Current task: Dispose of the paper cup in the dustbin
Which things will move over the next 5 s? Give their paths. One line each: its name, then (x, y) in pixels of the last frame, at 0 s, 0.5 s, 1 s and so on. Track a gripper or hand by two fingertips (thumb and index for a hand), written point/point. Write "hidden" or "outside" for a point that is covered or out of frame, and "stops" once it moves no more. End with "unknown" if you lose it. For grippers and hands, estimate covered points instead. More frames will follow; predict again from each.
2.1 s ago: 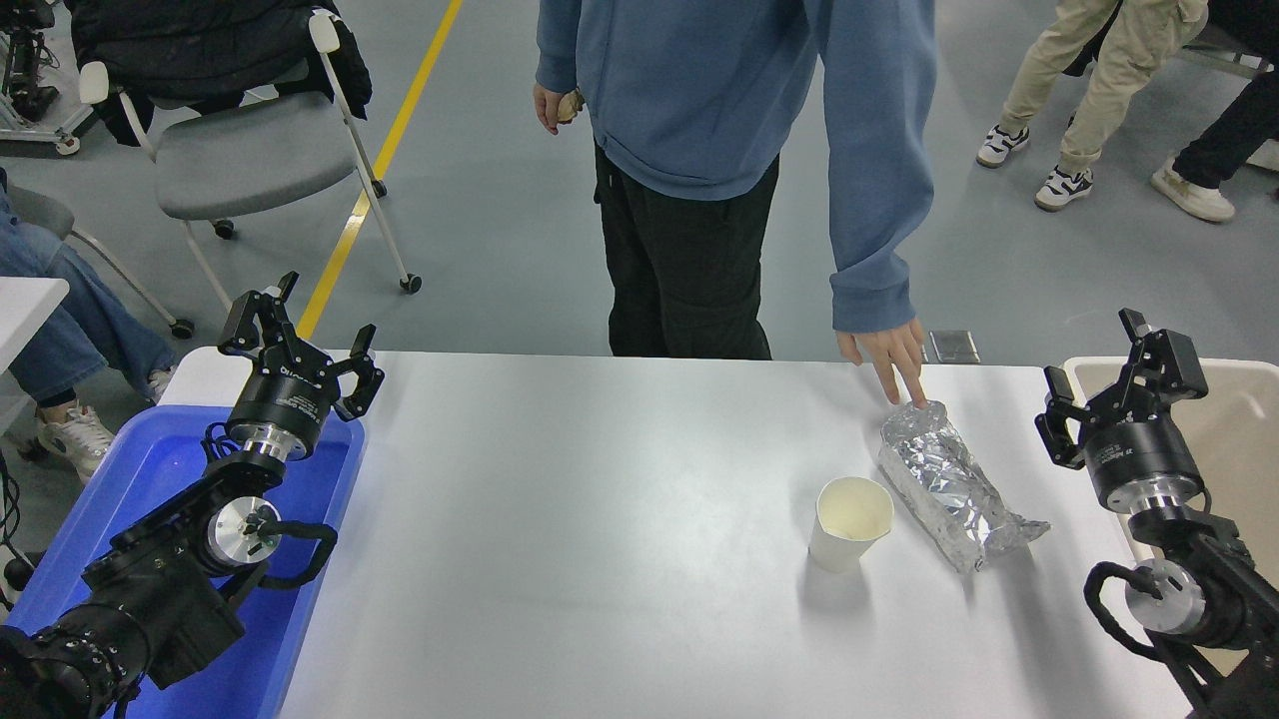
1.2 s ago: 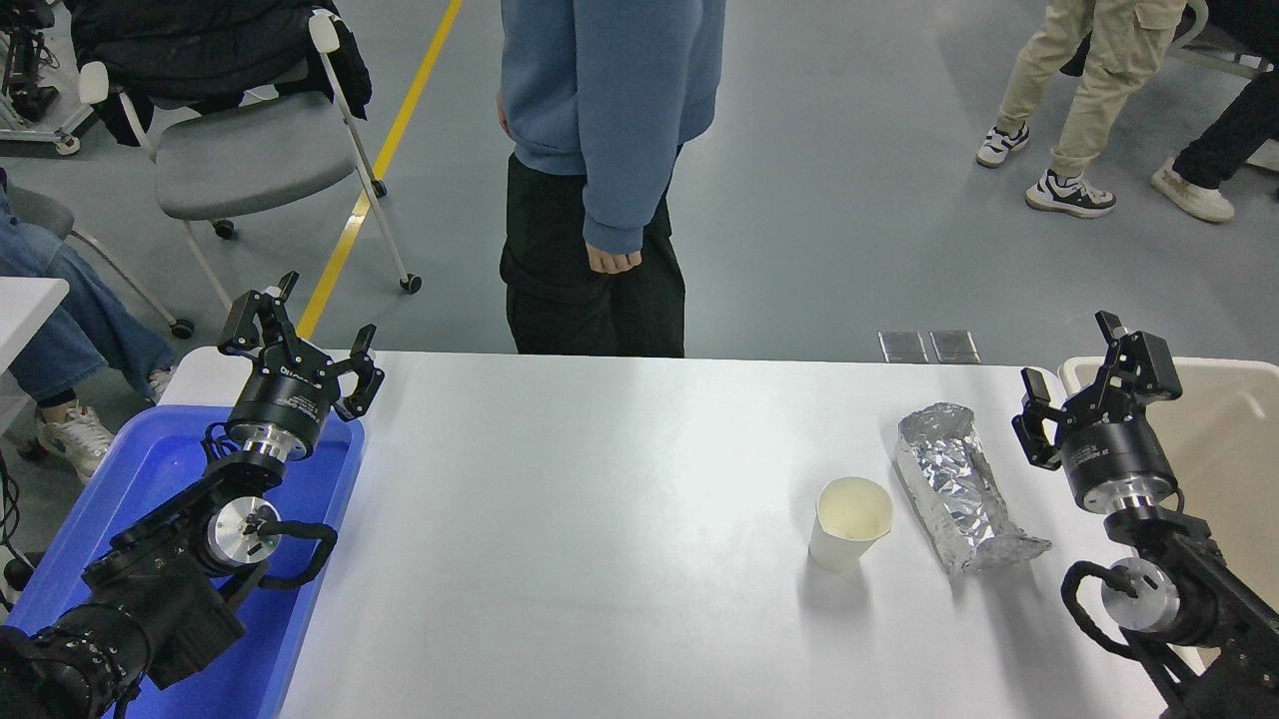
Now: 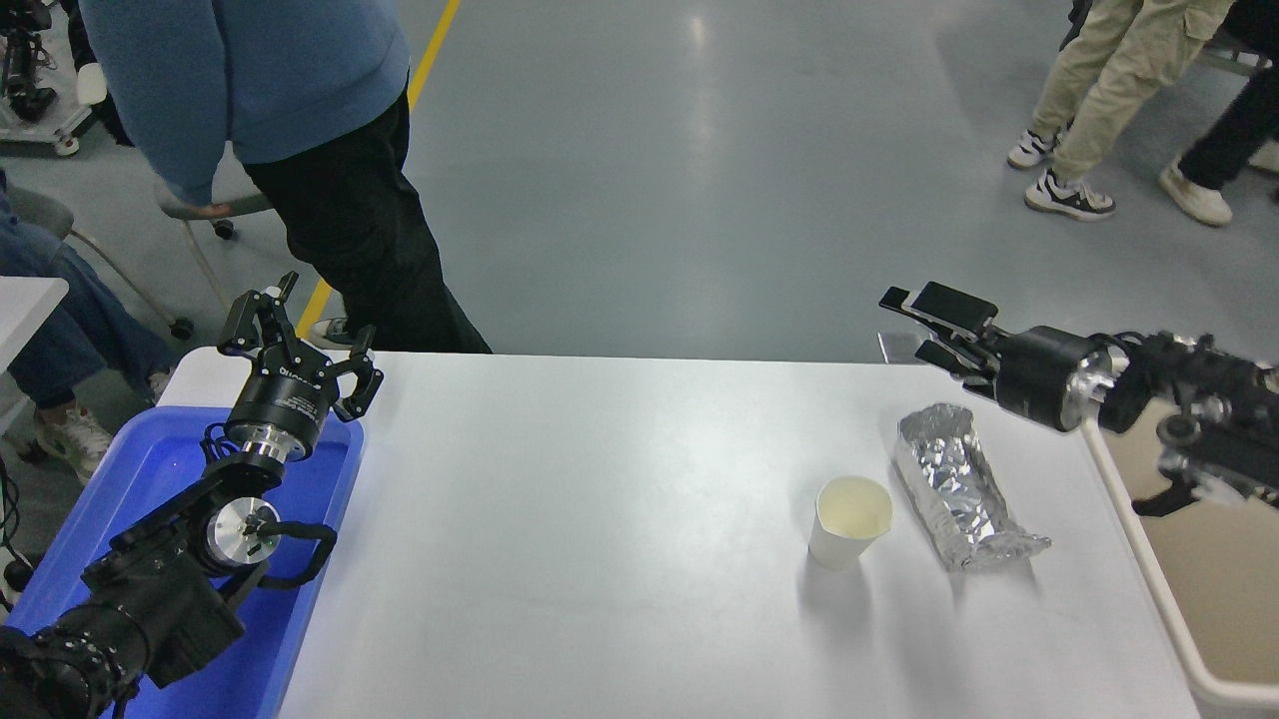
white paper cup: (849, 523) (849, 523) (849, 523) (849, 523) (849, 523) (841, 515) (839, 491) (852, 427) (876, 357) (923, 328) (1043, 334)
left hand: outside outside (108, 148)/(105, 171) (180, 177)/(185, 202) (204, 190)/(211, 217) (216, 188)/(222, 212) (224, 189)/(230, 211) stops
right hand: (210, 202)/(230, 210) (188, 202)/(208, 201) (92, 126)/(99, 136) (67, 63)/(64, 88) (132, 62)/(147, 74) (168, 23)/(196, 34) (175, 70)/(167, 76) (146, 36)/(128, 45) (152, 40)/(134, 52) (142, 10)/(123, 13) (138, 32)/(128, 42)
robot's right gripper: (877, 293)/(910, 340) (790, 405)/(848, 402) (792, 462)/(849, 431) (821, 498)/(874, 459) (848, 494)/(855, 489) (855, 497)/(855, 497) (853, 471)/(853, 471) (867, 406)/(867, 406) (893, 329)/(893, 329) (929, 302)/(929, 302) (1060, 313)/(1060, 313)

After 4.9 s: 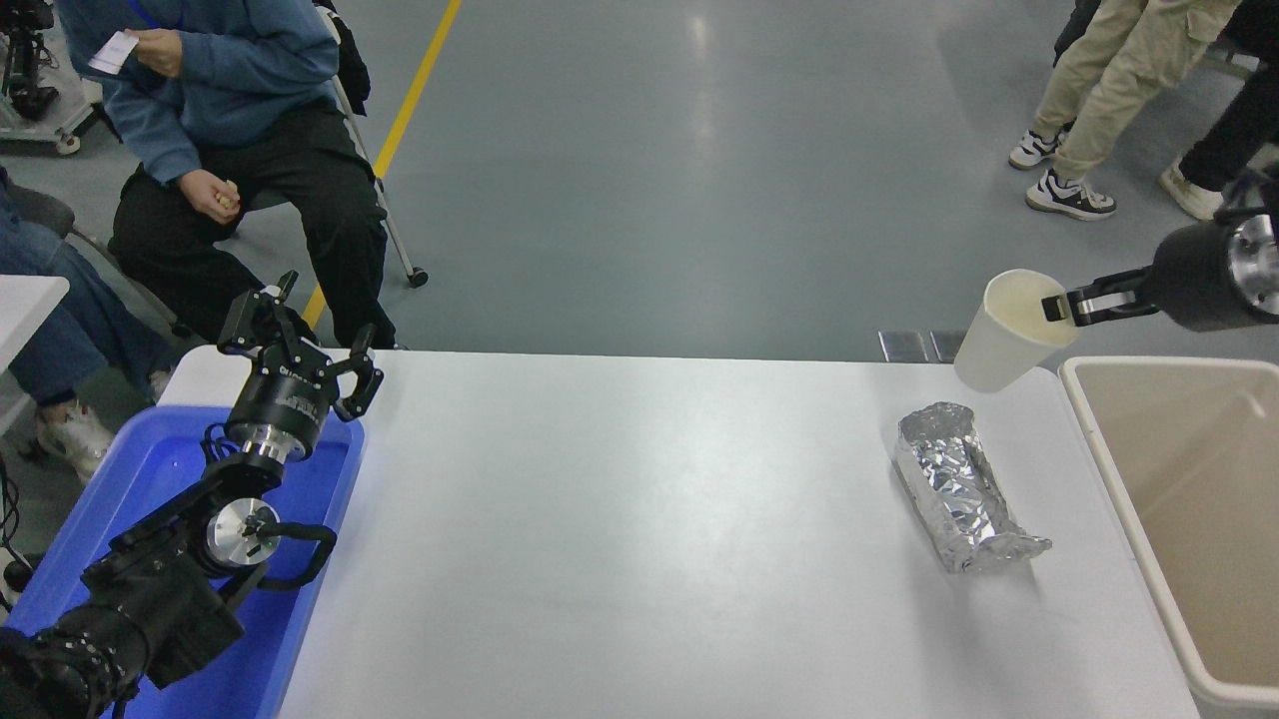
white paper cup: (1013, 330) (1162, 351) (1259, 410) (1277, 452) (1277, 507) (1266, 509) (1271, 509) hidden hidden hidden hidden
right hand: (136, 34)/(128, 46) (146, 22)/(130, 26) (150, 49)/(134, 61) (158, 20)/(140, 20) (172, 34)/(150, 46) (172, 49)/(150, 63) (164, 40)/(145, 51) (164, 31)/(144, 38) (166, 37)/(146, 47) (169, 18)/(150, 21) (170, 28)/(150, 36)
robot's right gripper: (1028, 309)/(1028, 309) (1211, 342)/(1211, 342) outside outside outside outside outside outside outside outside (1238, 402)/(1204, 471)

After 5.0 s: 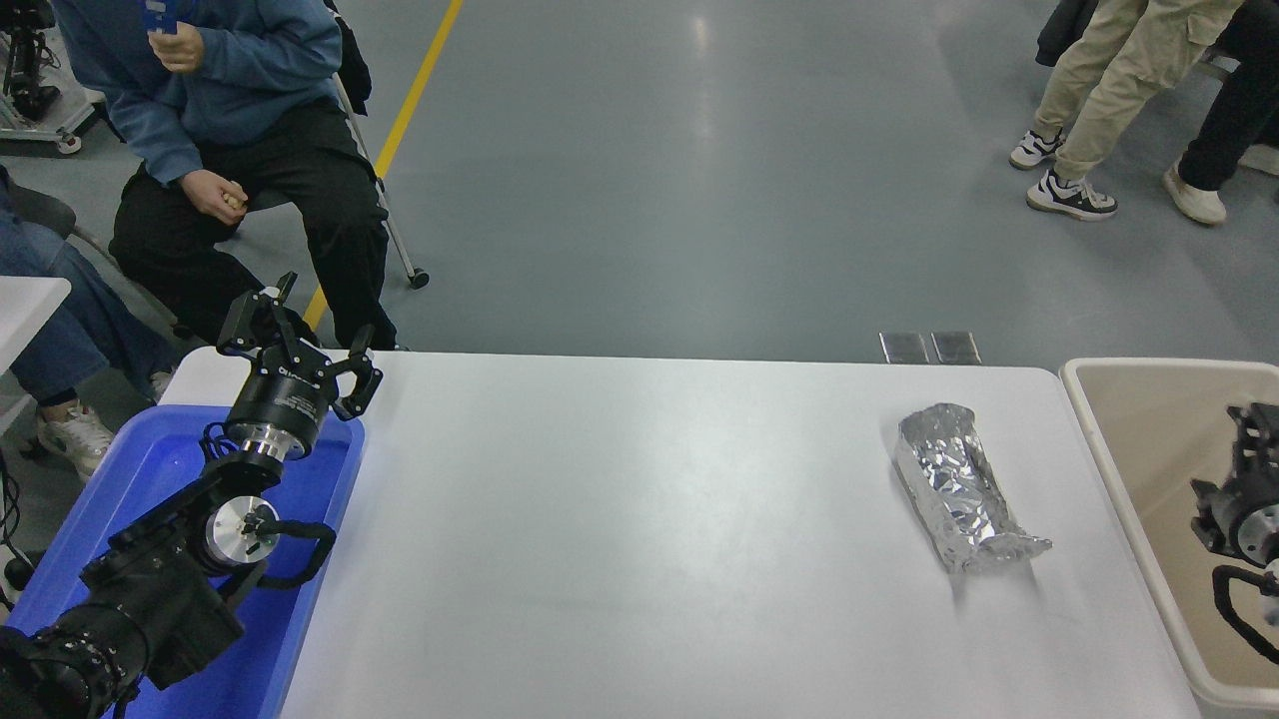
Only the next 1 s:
robot's right gripper: (1241, 405)/(1208, 474) (1104, 298)/(1050, 360) (1040, 264)/(974, 319)

